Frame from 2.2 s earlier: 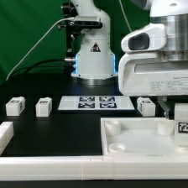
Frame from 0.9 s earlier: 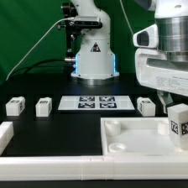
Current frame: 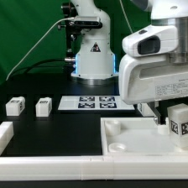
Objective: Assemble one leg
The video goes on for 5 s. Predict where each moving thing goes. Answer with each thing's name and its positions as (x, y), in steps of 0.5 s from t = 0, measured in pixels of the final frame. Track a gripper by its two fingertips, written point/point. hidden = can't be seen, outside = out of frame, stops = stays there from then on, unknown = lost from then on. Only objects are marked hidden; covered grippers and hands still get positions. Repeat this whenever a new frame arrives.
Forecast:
gripper: (165, 124)/outside (166, 125)/outside (175, 123)/outside (174, 121)/outside (176, 119)/outside (180, 118)/outside (177, 116)/outside (167, 117)/outside (163, 122)/outside (164, 125)/outside (174, 124)/outside

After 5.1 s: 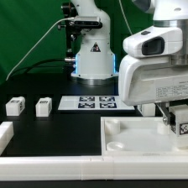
gripper: (174, 124)/outside (175, 122)/outside (177, 121)/outside (180, 119)/outside (176, 116)/outside (168, 120)/outside (166, 125)/outside (169, 127)/outside (176, 126)/outside (175, 124)/outside (178, 122)/outside

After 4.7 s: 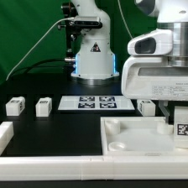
gripper: (175, 123)/outside (181, 121)/outside (181, 120)/outside (171, 120)/outside (167, 123)/outside (166, 127)/outside (173, 126)/outside (175, 125)/outside (178, 122)/outside (183, 121)/outside (182, 120)/outside

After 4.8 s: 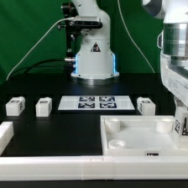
gripper: (184, 121)/outside (178, 119)/outside (171, 120)/outside (166, 124)/outside (164, 126)/outside (174, 126)/outside (174, 125)/outside (176, 123)/outside (180, 122)/outside (184, 122)/(186, 128) (185, 121)/(185, 127)

